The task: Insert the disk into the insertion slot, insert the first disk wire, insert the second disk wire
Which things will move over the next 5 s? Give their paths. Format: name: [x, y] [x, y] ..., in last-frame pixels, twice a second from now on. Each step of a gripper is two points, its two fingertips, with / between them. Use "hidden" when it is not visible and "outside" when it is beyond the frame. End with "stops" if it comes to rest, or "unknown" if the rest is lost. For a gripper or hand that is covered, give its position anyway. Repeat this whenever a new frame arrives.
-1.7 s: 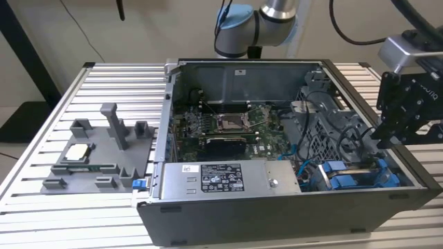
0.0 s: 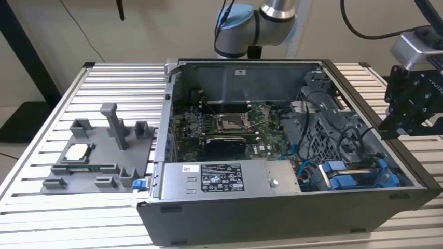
black disk wire: [361, 138] [360, 136] [359, 135] [359, 134] [352, 131] [346, 130] [342, 134] stops
gripper: [385, 128]/[390, 136] [385, 129]/[390, 137] [386, 131]/[388, 134] [385, 131]/[387, 134] [379, 129]/[381, 132] [367, 128]/[369, 131] [358, 130]/[360, 133] [358, 133]/[359, 136] [359, 135]/[361, 138] stops

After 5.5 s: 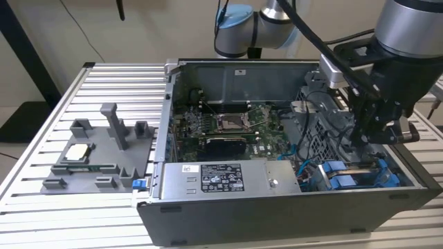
gripper: [358, 140]/[360, 143] [357, 144]/[359, 147] [358, 146]/[359, 150] [357, 150]/[359, 153] [358, 153]/[360, 157] [360, 156]/[361, 159] [361, 156]/[363, 159] [361, 157]/[362, 160] [360, 158]/[362, 161] stops

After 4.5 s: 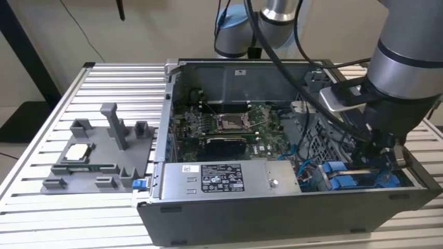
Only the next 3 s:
gripper: [359, 159]/[361, 162] [358, 159]/[360, 163] [363, 151]/[367, 158] [364, 148]/[368, 155] [366, 143]/[370, 150] [371, 135]/[376, 142] [371, 135]/[376, 142]

